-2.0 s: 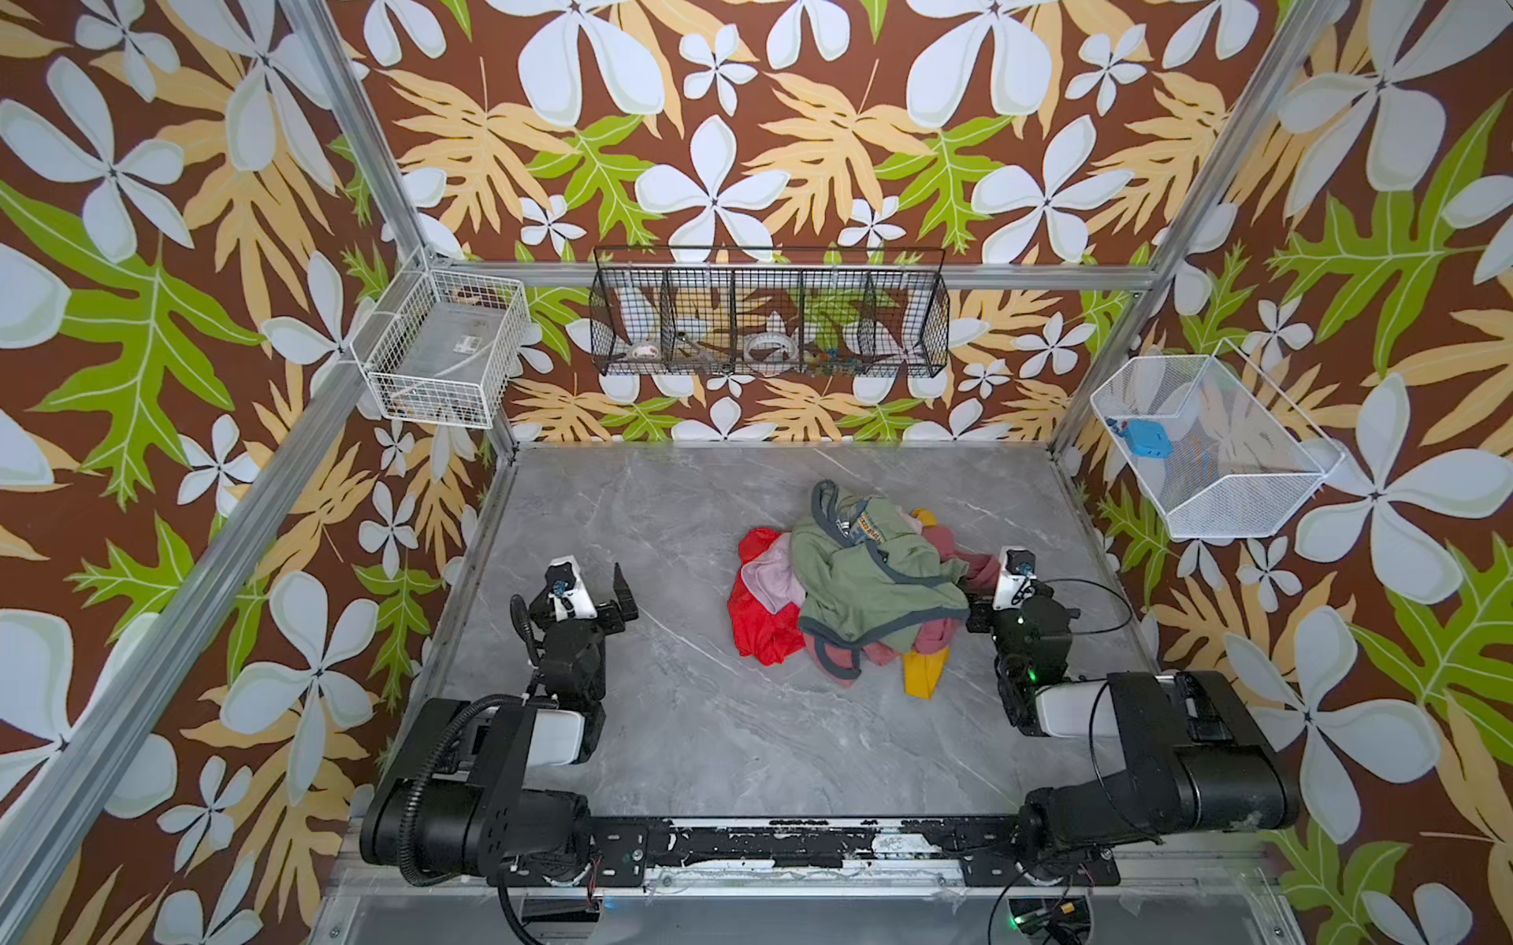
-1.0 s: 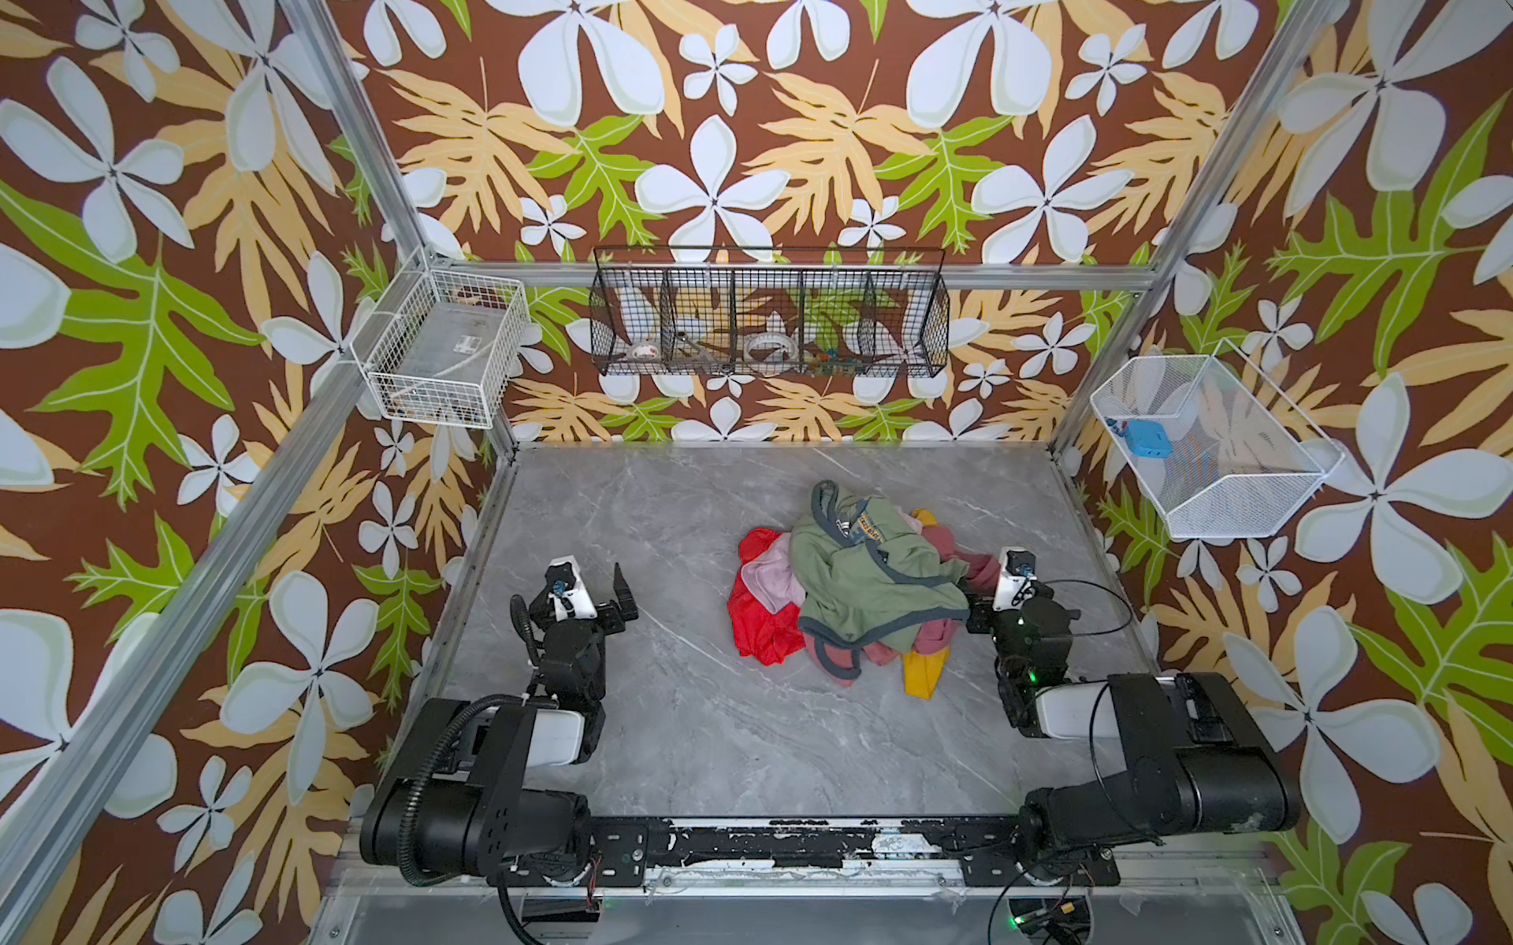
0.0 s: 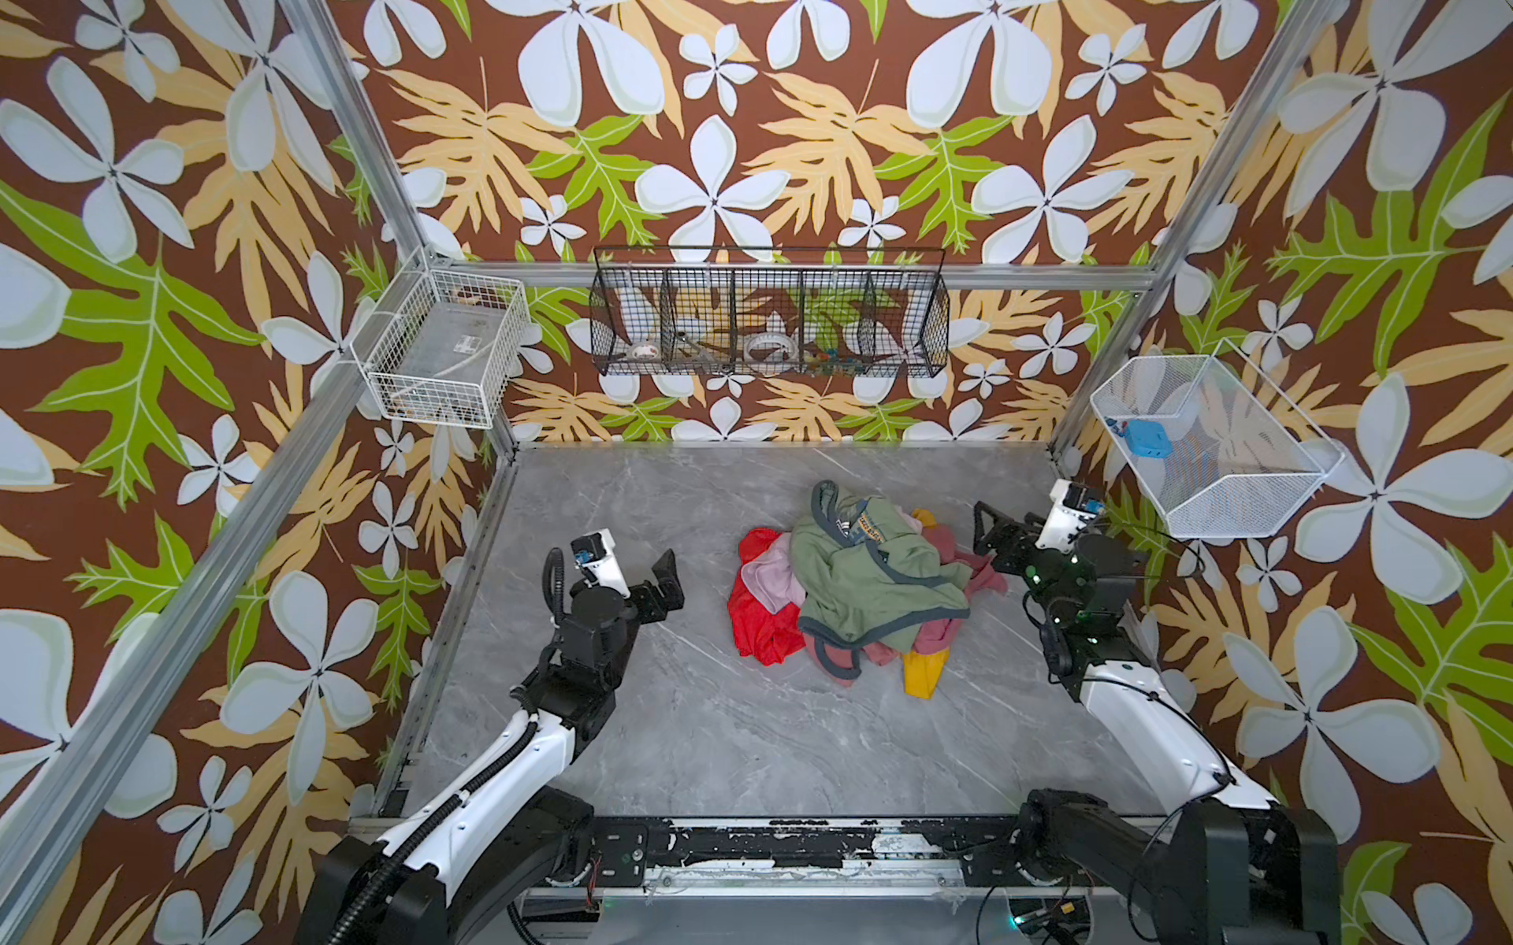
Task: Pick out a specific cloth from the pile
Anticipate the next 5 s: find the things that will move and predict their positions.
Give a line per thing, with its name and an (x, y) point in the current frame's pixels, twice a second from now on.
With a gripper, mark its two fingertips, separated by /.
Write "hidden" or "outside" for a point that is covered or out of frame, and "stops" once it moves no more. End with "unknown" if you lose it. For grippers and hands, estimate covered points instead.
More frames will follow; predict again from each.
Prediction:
red cloth: (768, 598) (768, 598) (769, 598) (771, 599) (773, 600) (769, 589) (759, 566) (738, 550) (672, 559) (591, 574) (644, 574)
robot's left gripper: (615, 565)/(672, 553) (709, 614)/(761, 611) (747, 648)/(784, 645) (766, 622)/(769, 621) (765, 565)/(769, 565) (762, 544)/(766, 545) (786, 500)/(790, 501) (751, 448)/(756, 449) (630, 432)/(636, 433) (567, 441)/(573, 441) (603, 464)/(608, 464)
robot's right gripper: (976, 505)/(1023, 515) (876, 521)/(926, 506) (889, 523)/(944, 508) (887, 526)/(941, 511) (879, 539)/(931, 524) (879, 558)/(931, 546) (894, 553)/(950, 546) (900, 553)/(957, 548) (904, 540)/(963, 536) (909, 530)/(969, 526) (908, 529)/(968, 525)

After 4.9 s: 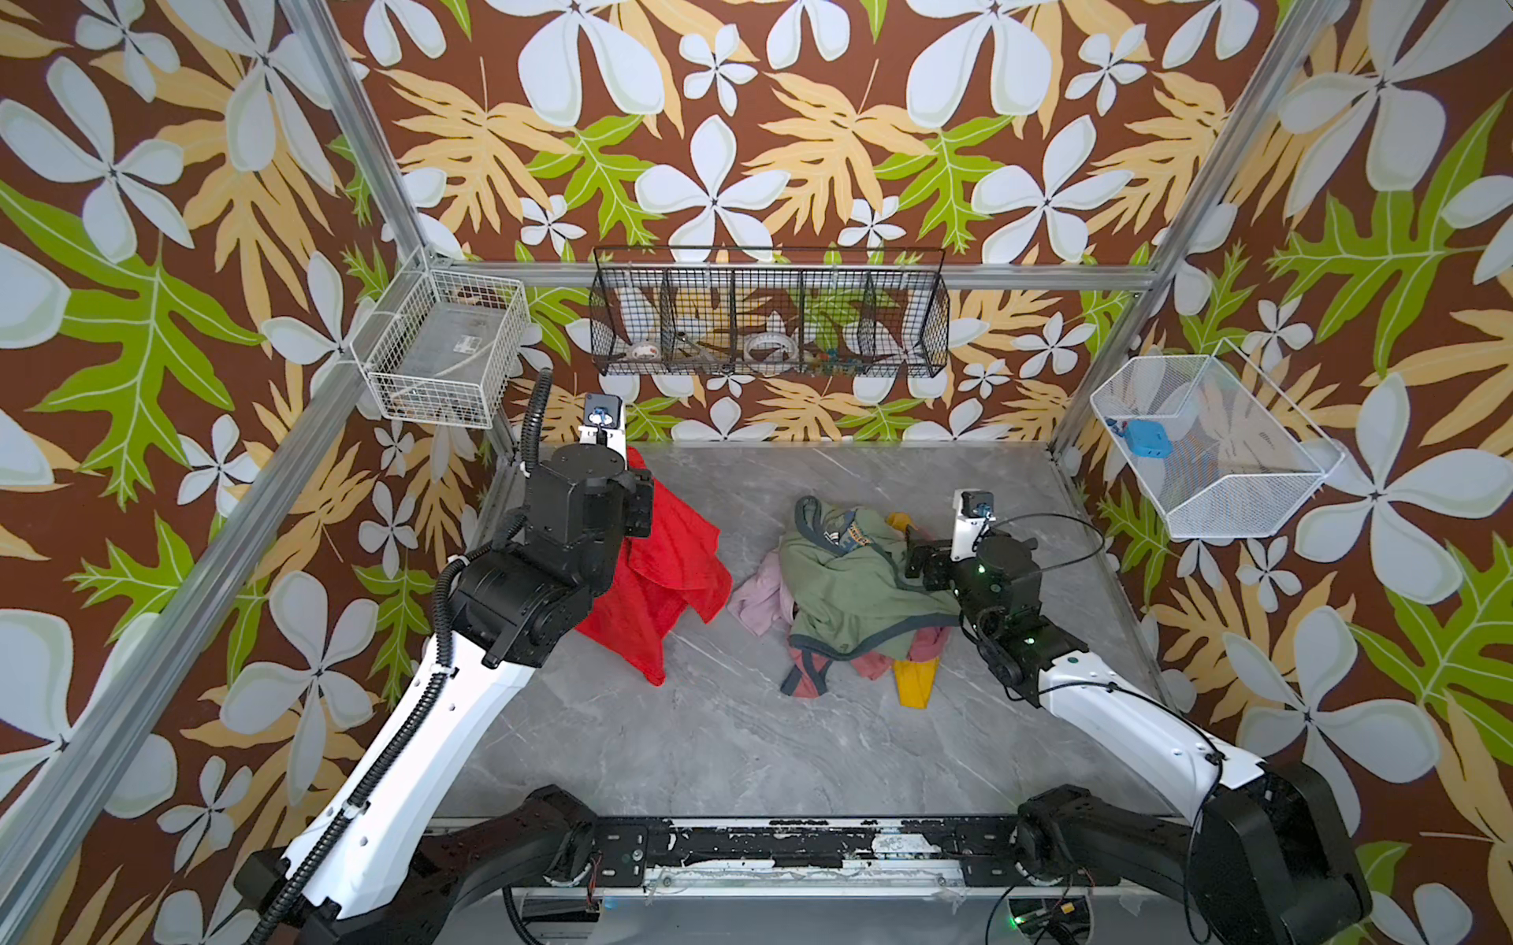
red cloth: (648, 567) (629, 600) (617, 631) (617, 632) (617, 635) (617, 636) (617, 636) (617, 636) (625, 639) stops
robot's left gripper: (615, 461)/(620, 461) (555, 499)/(560, 498) (576, 513)/(580, 513) (619, 597)/(622, 595) (608, 692)/(611, 689) (599, 713)/(625, 685) (579, 705)/(608, 670) (592, 727)/(619, 685) (592, 684)/(631, 642) (583, 662)/(633, 621) (583, 650)/(642, 625)

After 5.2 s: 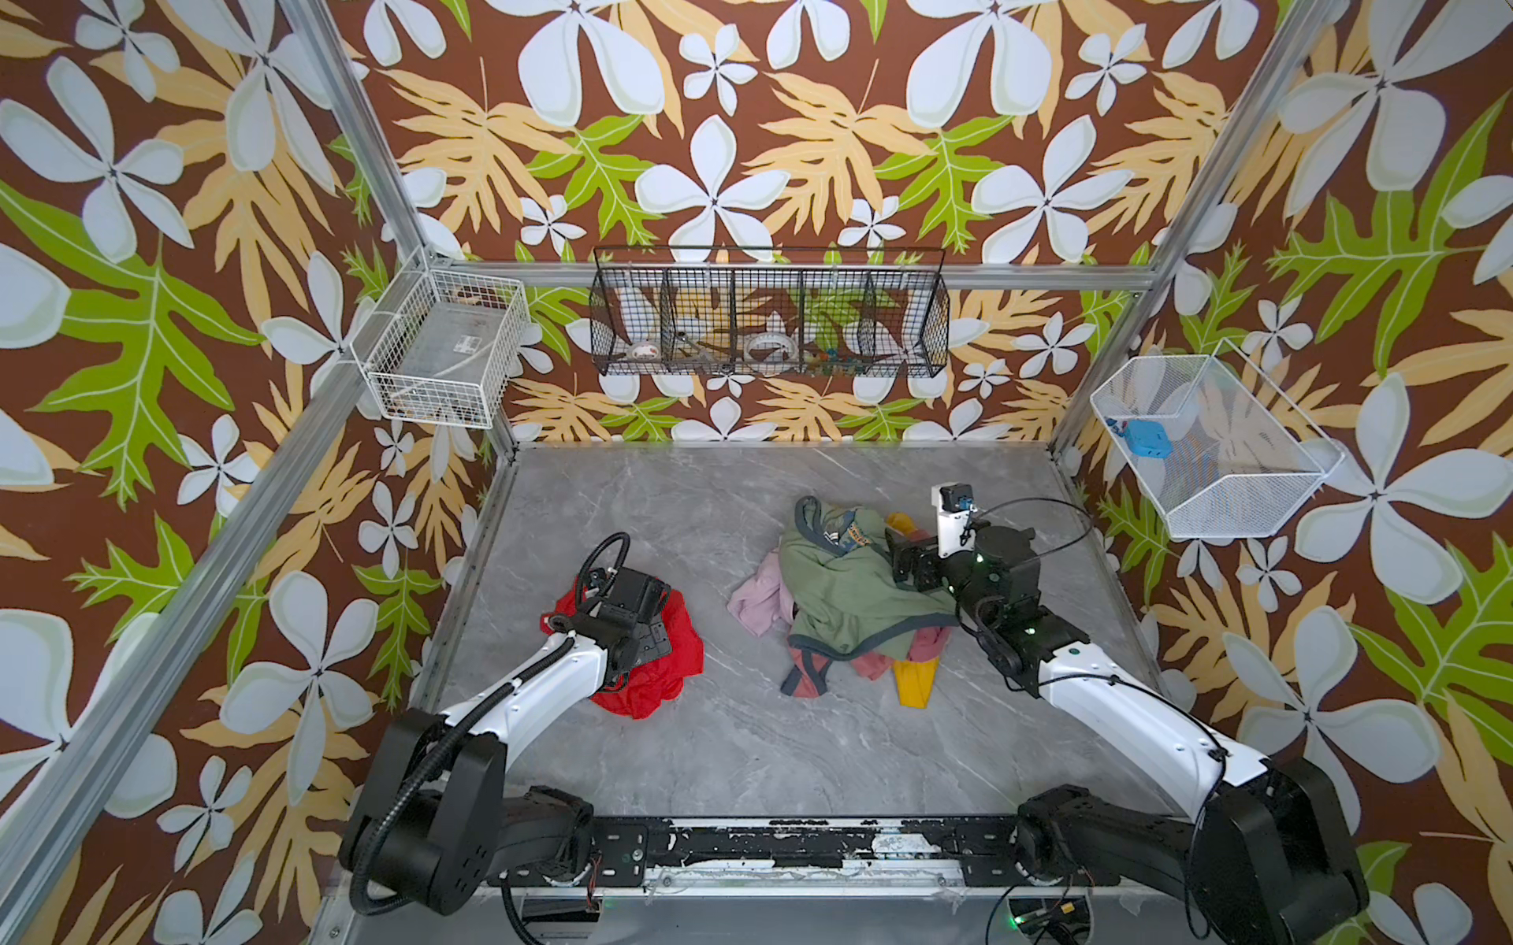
red cloth: (627, 647) (627, 624) (636, 582) (634, 555) stops
robot's left gripper: (591, 658)/(649, 636) (627, 635)/(637, 632) (632, 572)/(638, 571) (633, 556)/(639, 557) (610, 554)/(653, 558) (590, 540)/(649, 537) (577, 566)/(639, 552) (557, 585)/(619, 565) (543, 600)/(606, 578) (534, 606)/(597, 585) (550, 602)/(611, 586)
robot's right gripper: (887, 532)/(944, 518) (894, 532)/(953, 518) (901, 532)/(962, 519) (913, 538)/(977, 526) (914, 542)/(977, 528) (946, 542)/(1011, 535) (981, 565)/(1044, 571) (987, 582)/(1048, 593) (974, 577)/(1032, 585) (962, 573)/(1022, 577) (961, 573)/(1022, 577)

